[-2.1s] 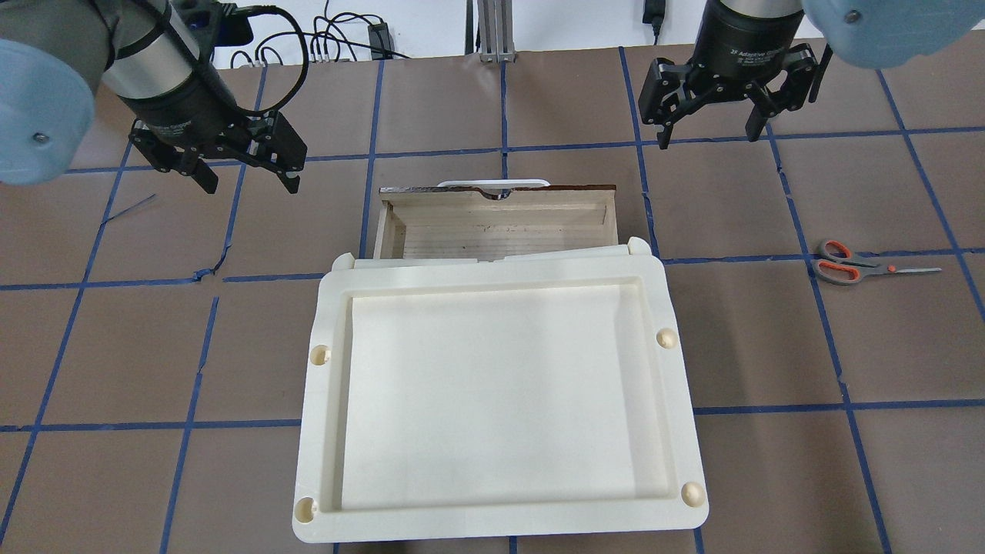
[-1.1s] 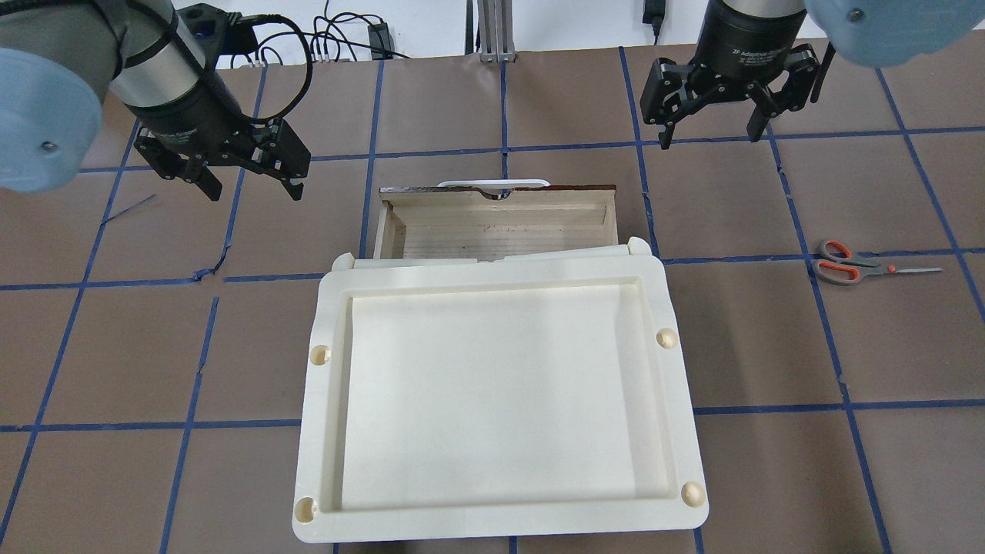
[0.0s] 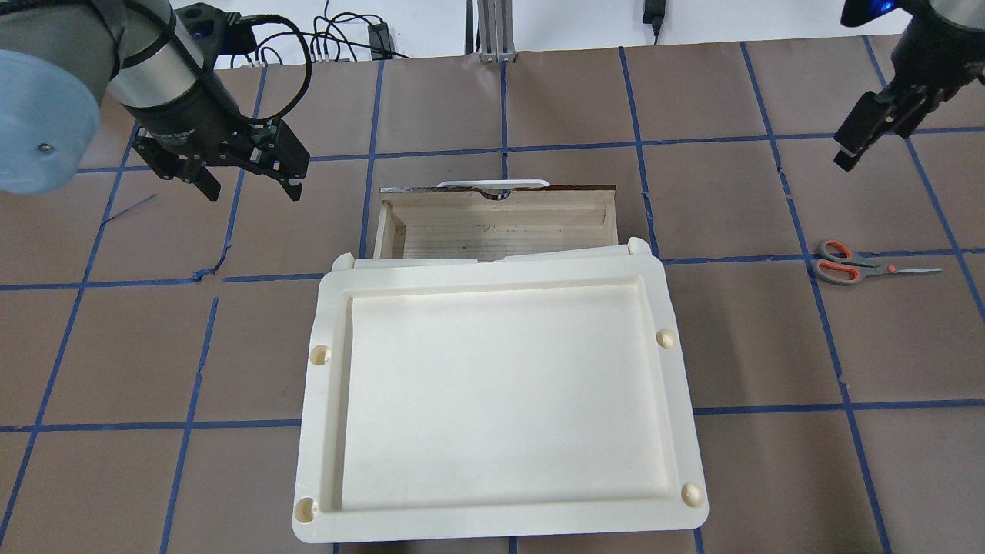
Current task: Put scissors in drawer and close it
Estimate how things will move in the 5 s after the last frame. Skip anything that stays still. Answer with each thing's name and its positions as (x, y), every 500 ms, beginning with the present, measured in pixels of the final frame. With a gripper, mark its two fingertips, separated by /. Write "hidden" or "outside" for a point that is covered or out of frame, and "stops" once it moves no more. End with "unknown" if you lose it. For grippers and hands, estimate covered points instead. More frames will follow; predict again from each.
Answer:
scissors with orange and grey handles: (865, 266) (865, 266) (865, 266) (865, 266) (865, 266) (866, 264) (874, 245) (871, 194) (776, 149) (625, 137) (517, 185)
robot's right gripper: (858, 173)/(905, 140) (904, 225)/(918, 180) (903, 255)/(901, 203) (884, 273)/(877, 221) (875, 279)/(868, 232) (872, 276)/(868, 245) (885, 256)/(883, 239) (877, 204)/(878, 185) (762, 144)/(765, 124) (625, 153)/(630, 132) (524, 201)/(528, 181)

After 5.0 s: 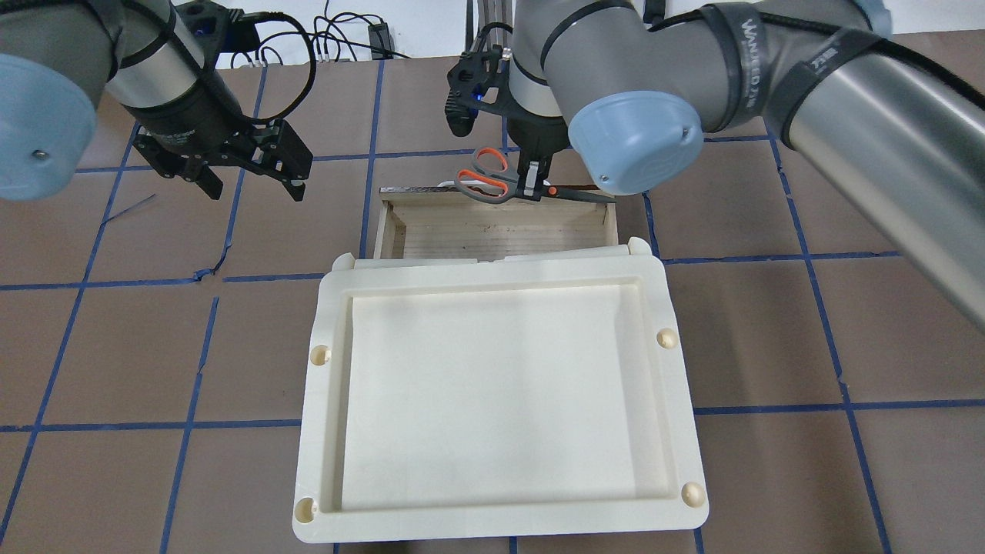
scissors with orange and grey handles: (520, 183) (489, 199) (489, 208) (485, 217) (482, 224) (483, 237) (483, 250) stops
robot's left gripper: (222, 192)/(298, 192) (222, 194)/(297, 194) (224, 201)/(299, 201) (224, 201)/(299, 201) (224, 201)/(299, 201) (223, 200)/(298, 200) (223, 200)/(298, 200) (223, 200)/(298, 200) (221, 200)/(297, 200) (219, 185)/(295, 183) (244, 140)/(313, 139)
robot's right gripper: (529, 198)/(534, 178) (498, 214)/(499, 194) (497, 223)/(498, 204) (493, 231)/(494, 213) (494, 238)/(495, 219) (496, 249)/(497, 230) (493, 257)/(495, 224) (513, 206)/(520, 164) (638, 142)/(674, 91) (696, 146)/(771, 121) (689, 146)/(770, 145)

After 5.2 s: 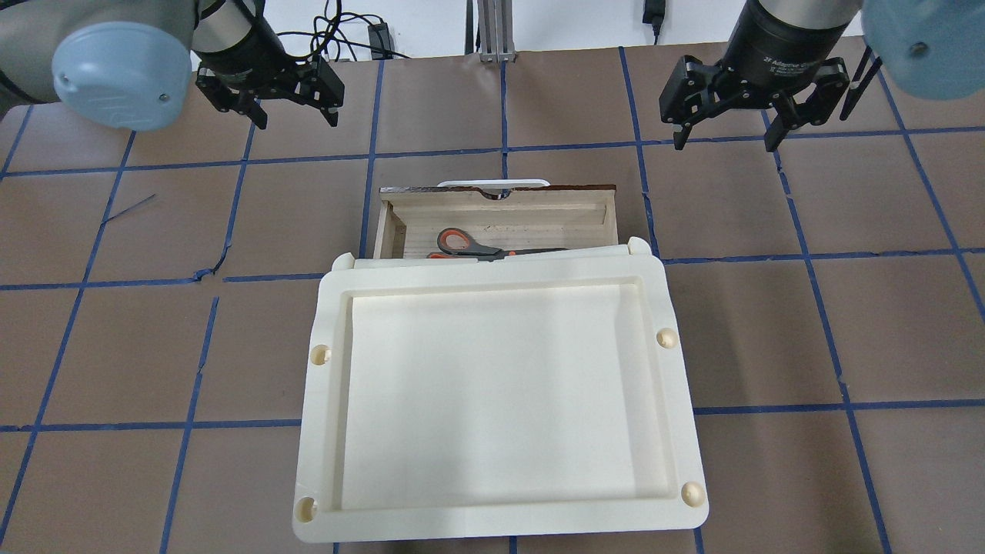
robot's left gripper: (267, 122)/(332, 118) (323, 130)/(379, 120) (351, 170)/(406, 161) (354, 188)/(411, 179) (354, 185)/(410, 177) (353, 200)/(410, 191) (348, 206)/(407, 197) (347, 215)/(406, 206) (348, 187)/(407, 179) (352, 195)/(409, 188) (354, 209)/(410, 202)

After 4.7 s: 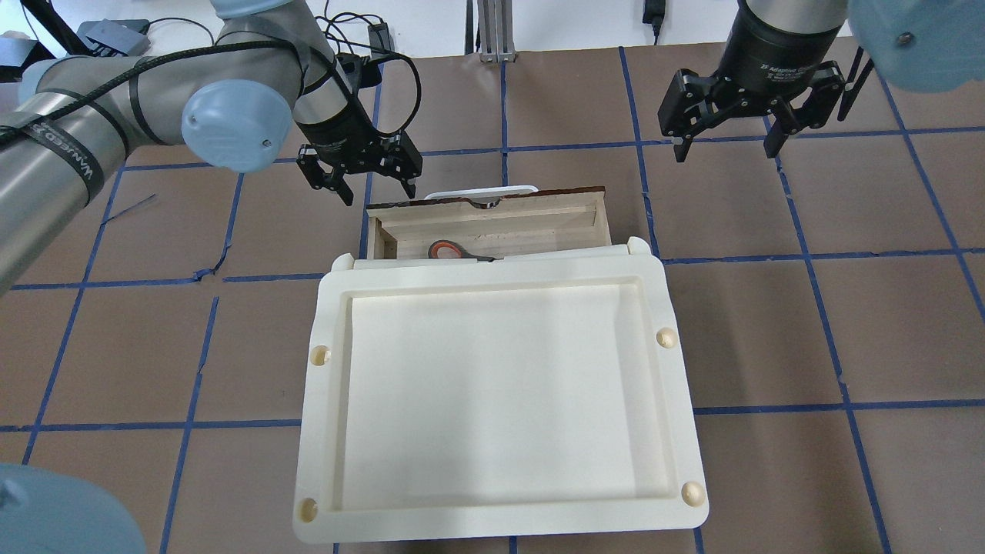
wooden drawer with white handle: (489, 237) (490, 246) (490, 254) (491, 263) (492, 274) (492, 293) (492, 304) (492, 309) hidden hidden hidden
robot's left gripper: (352, 201)/(409, 194) (355, 214)/(412, 207) (364, 220)/(422, 213) (379, 230)/(438, 223) (377, 244)/(438, 236) (374, 256)/(435, 249) (371, 269)/(434, 262) (370, 275)/(433, 266) (373, 276)/(436, 266) (373, 277)/(436, 267) (371, 235)/(433, 227)

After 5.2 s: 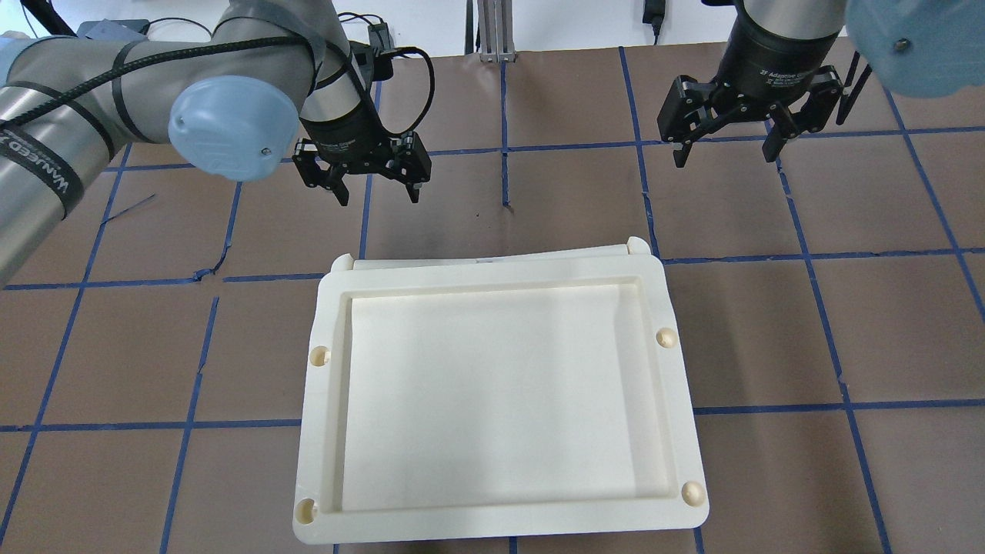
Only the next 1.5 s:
robot's left gripper: (352, 204)/(416, 199) (277, 169)/(348, 163) (198, 183)/(276, 174) (183, 183)/(263, 174)

